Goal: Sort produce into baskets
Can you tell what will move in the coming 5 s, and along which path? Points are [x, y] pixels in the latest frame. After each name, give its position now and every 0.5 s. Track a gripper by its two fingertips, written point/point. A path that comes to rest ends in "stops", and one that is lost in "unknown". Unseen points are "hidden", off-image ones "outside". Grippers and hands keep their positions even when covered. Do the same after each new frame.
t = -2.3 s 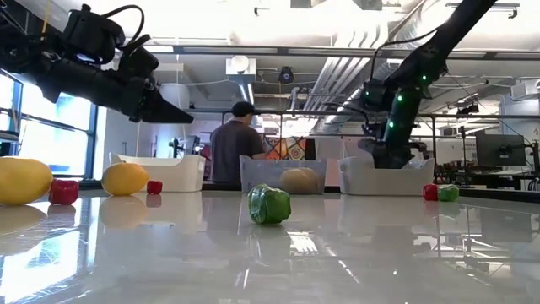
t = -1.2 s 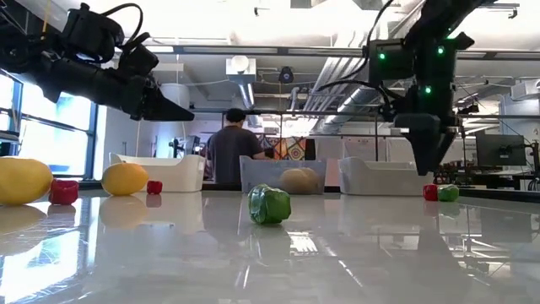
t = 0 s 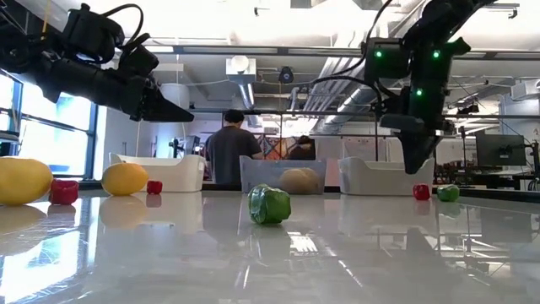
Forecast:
red bell pepper: [421, 192] [421, 192] [414, 191] [370, 163] [321, 130] [297, 111] [284, 114] [279, 110] [277, 104] stops
robot's left gripper: [193, 119]/[193, 119] [193, 119]/[193, 119] [192, 121]/[193, 119] [201, 103]/[202, 101] [205, 92]/[203, 92] [226, 78]/[223, 71] [260, 101]/[259, 92] [271, 106]/[270, 99] [276, 97]/[274, 90] stops
robot's right gripper: [411, 174]/[413, 173] [416, 187]/[431, 185] [423, 195]/[426, 195] [384, 174]/[385, 174] [325, 134]/[325, 134] [300, 128]/[300, 128] [288, 128]/[288, 128] [285, 122]/[285, 122] [282, 116]/[282, 116] [282, 116]/[282, 116] [285, 121]/[285, 123]

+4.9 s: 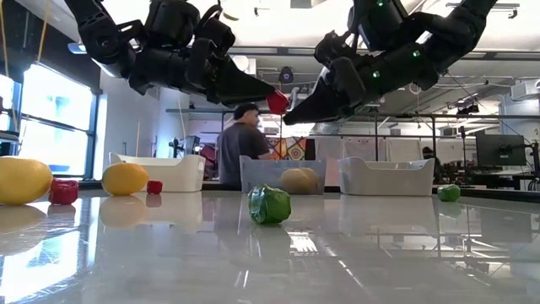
red bell pepper: [277, 102] [272, 109] [221, 128] [186, 136] hidden hidden hidden hidden hidden hidden hidden
robot's left gripper: [275, 95]/[274, 92] [269, 101]/[269, 100] [218, 120]/[222, 120] [170, 143]/[173, 144] [164, 149]/[172, 151] [175, 140]/[184, 141] [175, 134]/[181, 133] [155, 129]/[161, 130] [118, 138]/[126, 140] [117, 165]/[123, 171] [113, 173]/[116, 180]
robot's right gripper: [285, 121]/[285, 122] [289, 130]/[291, 133] [293, 138]/[295, 139] [291, 135]/[294, 137] [291, 134]/[293, 136] [291, 134]/[293, 136] [291, 135]/[294, 138] [291, 136]/[294, 139] [289, 132]/[292, 136] [291, 136]/[295, 140] [292, 137]/[295, 141]

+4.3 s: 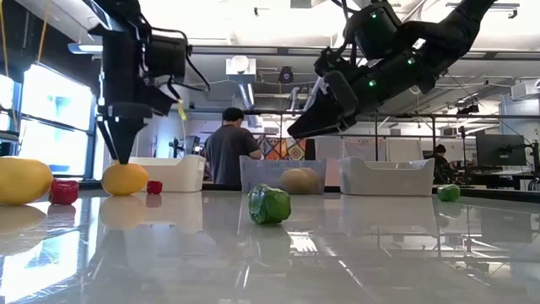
yellow lemon: [125, 179] [125, 179] [126, 179] [175, 147] [225, 142] [267, 143] [268, 159] [265, 172] [263, 178] stops
robot's left gripper: [116, 157]/[122, 162] [113, 171]/[117, 179] [115, 174]/[114, 179] [165, 144]/[162, 147] [234, 120]/[231, 125] [263, 143]/[257, 149] [260, 161]/[254, 167] [259, 160]/[253, 168] [257, 157]/[250, 165] [269, 126]/[268, 126] [253, 109]/[253, 109]
robot's right gripper: [289, 133]/[293, 137] [292, 137]/[295, 141] [292, 137]/[295, 141] [294, 138]/[296, 140] [303, 131]/[306, 132] [306, 135]/[309, 136] [307, 136]/[309, 137] [307, 136]/[310, 137] [309, 138]/[311, 139] [304, 134]/[308, 134] [293, 144]/[293, 144]

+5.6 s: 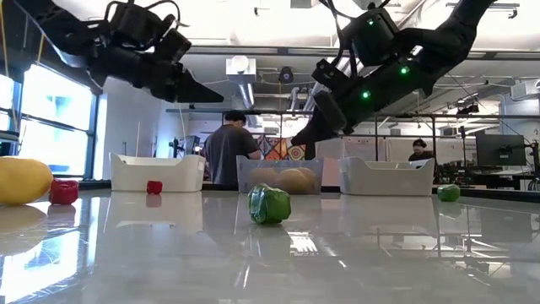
robot's left gripper: [224, 99]/[224, 99] [211, 107]/[210, 107] [163, 92]/[162, 92] outside outside outside outside outside outside outside [157, 85]/[157, 85]
robot's right gripper: [292, 143]/[293, 143] [288, 133]/[289, 133] [290, 132]/[290, 132] [291, 130]/[292, 130] [294, 128]/[294, 128] [296, 132]/[296, 132] [295, 135]/[296, 135] [295, 138]/[295, 137] stops

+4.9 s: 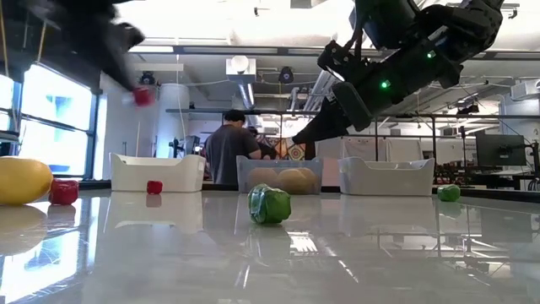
red bell pepper: [143, 96] [152, 124] [160, 147] hidden hidden hidden hidden hidden hidden hidden hidden
green bell pepper: [269, 204] [269, 204] [269, 204] [269, 204] [269, 204] [269, 204] [269, 204] [269, 204] [269, 204] [249, 201] [218, 196]
robot's left gripper: [134, 89]/[134, 89] [161, 104]/[161, 104] [155, 150]/[155, 150] [157, 165]/[158, 166] [192, 128]/[196, 129] [200, 87]/[200, 85] [195, 75]/[192, 72] [195, 70]/[193, 69] [195, 72]/[193, 70] [194, 79]/[193, 78] [194, 83]/[194, 83]
robot's right gripper: [294, 141]/[295, 141] [297, 145]/[297, 145] [298, 146]/[298, 146] [298, 147]/[298, 147] [299, 149]/[300, 149] [294, 142]/[294, 142] [293, 125]/[293, 127] [261, 126]/[273, 135] [257, 190]/[279, 187] [268, 205]/[280, 203] [259, 208]/[259, 207]

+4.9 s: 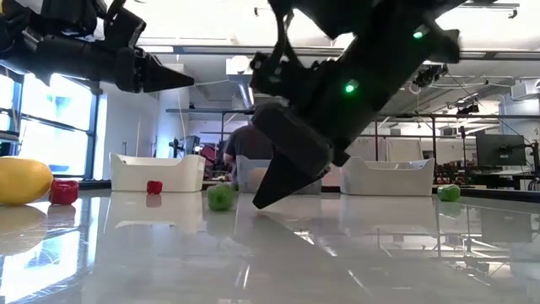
green bell pepper: [221, 197] [205, 195] [205, 195] [213, 180] [219, 168] hidden hidden hidden hidden hidden hidden
robot's left gripper: [194, 81]/[194, 82] [194, 87]/[194, 88] [194, 87]/[194, 88] [192, 93]/[193, 94] [192, 94]/[192, 95] [191, 98]/[192, 100] stops
robot's right gripper: [261, 203]/[261, 203] [241, 206]/[250, 202] [205, 184]/[208, 178] [199, 207]/[200, 206] [239, 147]/[240, 147] [340, 124]/[342, 123] [375, 178]/[378, 177] [368, 166]/[378, 162] [434, 125]/[429, 124] outside outside

